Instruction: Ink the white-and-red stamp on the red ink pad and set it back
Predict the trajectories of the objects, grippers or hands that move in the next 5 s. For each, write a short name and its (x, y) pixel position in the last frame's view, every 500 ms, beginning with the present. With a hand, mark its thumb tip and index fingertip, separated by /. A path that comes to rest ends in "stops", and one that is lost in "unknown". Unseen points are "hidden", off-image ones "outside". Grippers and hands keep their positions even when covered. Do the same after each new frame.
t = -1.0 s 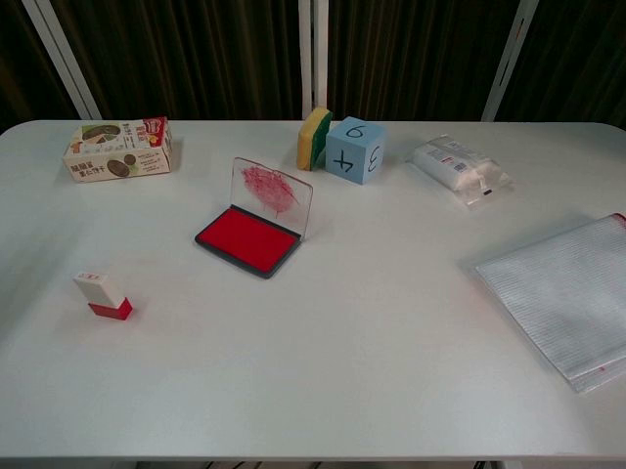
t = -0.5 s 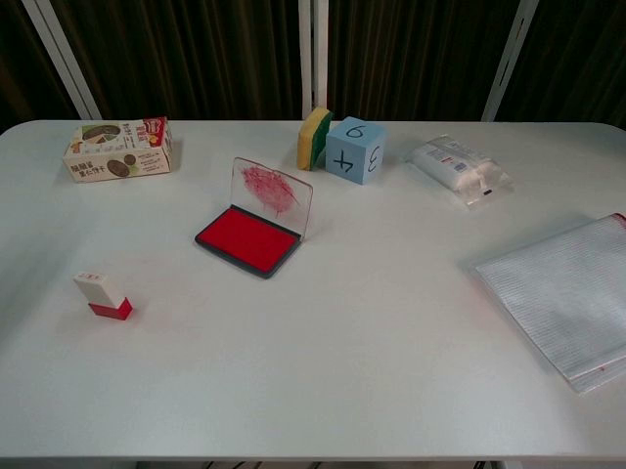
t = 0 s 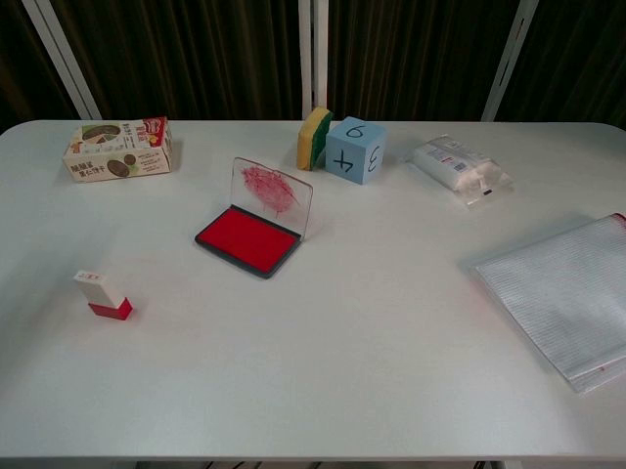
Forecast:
white-and-red stamp: (104, 296) (104, 296) (104, 296) (104, 296) (104, 296) (102, 297) (103, 297) (111, 263) (187, 186) (236, 204) (235, 218)
five-fingered robot hand: outside (0, 264)/(16, 180) (36, 313)/(105, 235) (74, 313)/(121, 259) (94, 311)/(121, 280) (98, 308)/(113, 287) (101, 306)/(114, 287) (110, 271)/(123, 250) (187, 194)/(198, 172) (236, 213)/(247, 192) (236, 226)/(245, 205)

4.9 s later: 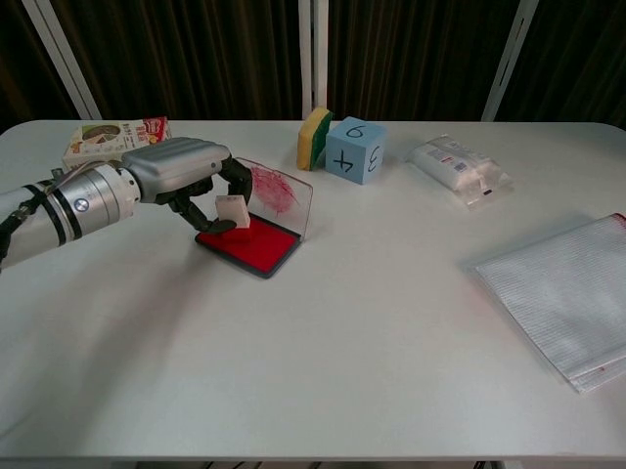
white-and-red stamp: (234, 217) (238, 221) (219, 179) (99, 199) (69, 249) (73, 274) (76, 279) stops
five-fingered robot hand: (235, 225)/(245, 204) (239, 230)/(249, 209) (220, 186)/(229, 164) (101, 207)/(111, 184) (70, 257)/(81, 235) (74, 283)/(84, 262) (77, 287)/(88, 267) (77, 288)/(95, 265) (68, 285)/(101, 246) (40, 266)/(76, 208) outside

